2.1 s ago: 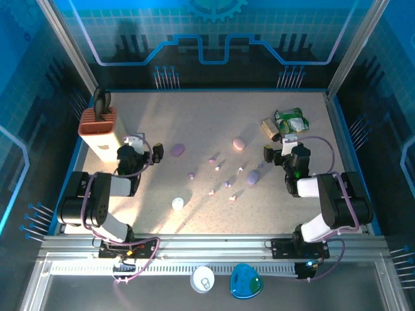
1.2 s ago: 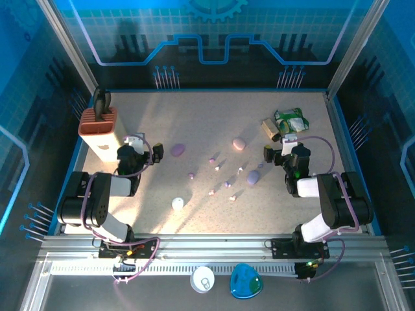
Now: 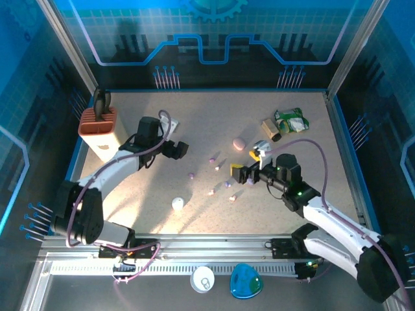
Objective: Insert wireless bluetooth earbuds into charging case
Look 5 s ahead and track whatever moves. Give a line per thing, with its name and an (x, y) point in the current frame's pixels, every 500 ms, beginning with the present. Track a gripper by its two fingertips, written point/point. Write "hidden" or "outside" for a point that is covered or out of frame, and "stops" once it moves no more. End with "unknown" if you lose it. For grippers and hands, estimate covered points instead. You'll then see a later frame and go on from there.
purple earbud charging case: hidden hidden hidden (180, 149) (205, 151) (222, 168) (229, 166) (234, 162) (238, 157) (240, 154) (241, 153)
robot's left gripper: (166, 134)/(185, 145) (169, 143)/(183, 152) (174, 151)/(181, 156) (177, 150)/(183, 155) (201, 151)/(205, 158) (221, 165)/(224, 174) (223, 160)/(228, 174) (223, 155)/(233, 176) (232, 147)/(241, 168) (238, 145)/(245, 164) (240, 145)/(246, 161)
robot's right gripper: (233, 161)/(252, 152) (213, 180)/(227, 166) (211, 182)/(224, 168) (212, 168)/(231, 159) (225, 157)/(238, 159) (226, 162)/(232, 165) (228, 163)/(231, 164) (243, 155)/(245, 157) (245, 152)/(245, 154) (246, 149)/(244, 152) (248, 148)/(247, 152)

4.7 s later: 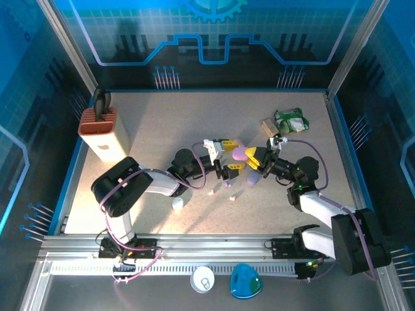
purple earbud charging case: (241, 154) (242, 153) (243, 152) (243, 152) (239, 155) (230, 161) (228, 161) (226, 161) (224, 159) (213, 152) (193, 144)
robot's left gripper: (238, 146)/(245, 163) (242, 145)/(247, 160) (245, 149)/(247, 159) (245, 150)/(247, 158) (240, 154)/(242, 162) (231, 160)/(232, 168) (229, 160)/(231, 169) (228, 159)/(230, 167) (227, 160)/(229, 169) (215, 154)/(218, 162) (194, 145)/(198, 153)
robot's right gripper: (247, 149)/(246, 152) (249, 148)/(247, 151) (249, 147)/(248, 150) (249, 147)/(248, 150) (254, 143)/(255, 150) (237, 162)/(250, 151) (234, 163)/(248, 152) (233, 159)/(248, 148) (234, 148)/(251, 139) (246, 144)/(266, 139) (223, 158)/(236, 158)

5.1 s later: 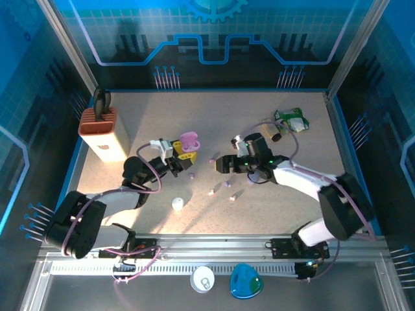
purple earbud charging case: (189, 142) (181, 139) (182, 139) (182, 139) (182, 139) (182, 139) (181, 139) (181, 140) (183, 141) (192, 145) (201, 149)
robot's left gripper: (191, 143)/(196, 151) (182, 139)/(188, 147) (182, 140)/(188, 148) (182, 140)/(188, 148) (183, 140)/(188, 148) (183, 140)/(188, 148) (183, 140)/(188, 148) (182, 141)/(188, 148) (182, 142)/(188, 149) (189, 146)/(195, 153) (203, 150)/(208, 158)
robot's right gripper: (217, 162)/(230, 162) (186, 167)/(197, 166) (182, 171)/(191, 170) (184, 173)/(190, 172) (185, 175)/(191, 174) (187, 177)/(192, 176) (189, 178)/(192, 177) (198, 173)/(201, 172) (224, 166)/(227, 166) (229, 159)/(232, 159) (211, 151)/(214, 150)

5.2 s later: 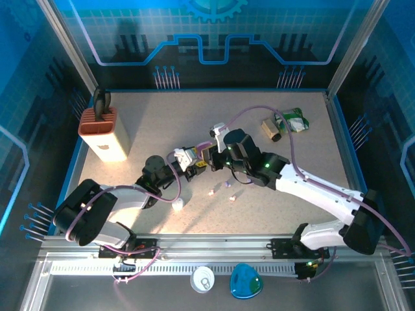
purple earbud charging case: (205, 150) (205, 150) (205, 150) (204, 149) (201, 149) (193, 149) (193, 151) (193, 152) (192, 151) (186, 146) (165, 134)
purple earbud: hidden hidden hidden (206, 154) (203, 153) (195, 154) (195, 157) (196, 157) (195, 155) (189, 151) (169, 138)
robot's left gripper: (204, 150)/(209, 158) (204, 150)/(209, 158) (204, 150)/(209, 157) (203, 149)/(208, 157) (199, 148)/(204, 155) (193, 150)/(198, 157) (193, 152)/(198, 159) (194, 152)/(199, 160) (195, 152)/(200, 160) (187, 147)/(193, 153) (166, 135)/(173, 140)
robot's right gripper: (205, 148)/(208, 147) (202, 149)/(205, 148) (203, 147)/(206, 146) (204, 150)/(214, 147) (232, 149)/(244, 149) (216, 149)/(227, 150) (204, 149)/(214, 149) (203, 150)/(213, 151) (205, 155)/(213, 155) (207, 160)/(217, 159) (202, 154)/(214, 150)

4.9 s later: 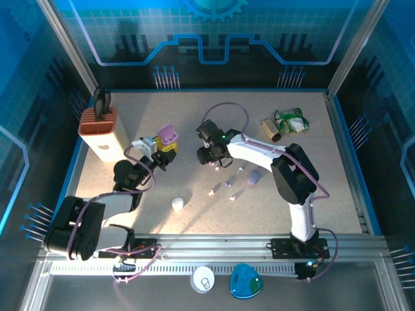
purple earbud charging case: (167, 135) (157, 130) (151, 130) (151, 130) (152, 130) (154, 132) (164, 136) (178, 142) (187, 148) stops
purple earbud: (171, 139) (161, 134) (156, 134) (156, 134) (156, 134) (158, 136) (167, 140) (181, 148) (188, 154) stops
purple earbud: (212, 163) hidden hidden hidden hidden hidden hidden hidden hidden hidden (185, 154)
robot's left gripper: (169, 136)/(176, 141) (158, 132)/(165, 136) (153, 132)/(160, 135) (153, 132)/(160, 135) (154, 132)/(161, 136) (155, 133)/(162, 136) (165, 137)/(171, 142) (180, 144)/(185, 151) (191, 151)/(193, 159) stops
robot's right gripper: (204, 155)/(216, 151) (206, 158)/(215, 153) (207, 160)/(214, 156) (207, 160)/(212, 156) (210, 160)/(214, 156) (211, 159)/(214, 157) (214, 151)/(217, 149) (209, 147)/(212, 145) (195, 149)/(198, 147) stops

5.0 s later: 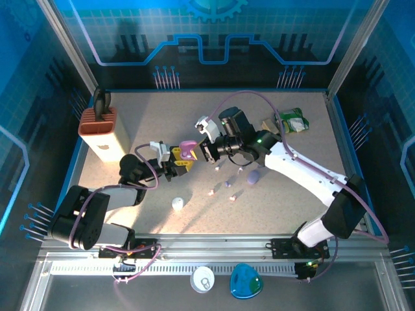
purple earbud charging case: (189, 150) (188, 149) (187, 149) (185, 152) (187, 150) (186, 149) (184, 148) (214, 148) (253, 149) (258, 147) (264, 148)
robot's left gripper: (191, 152)/(193, 160) (191, 151)/(193, 159) (191, 151)/(193, 158) (190, 150)/(193, 158) (189, 147)/(192, 155) (188, 146)/(191, 154) (187, 145)/(190, 154) (188, 143)/(198, 165) (209, 151)/(220, 172) (221, 151)/(238, 166) (238, 158)/(255, 170)
robot's right gripper: (193, 149)/(196, 147) (191, 151)/(198, 146) (190, 147)/(201, 138) (186, 148)/(194, 140) (193, 144)/(205, 140) (187, 147)/(194, 149) (188, 146)/(190, 147) (215, 147)/(217, 148) (264, 149)/(267, 151) (261, 147)/(263, 149) (264, 140)/(276, 149)

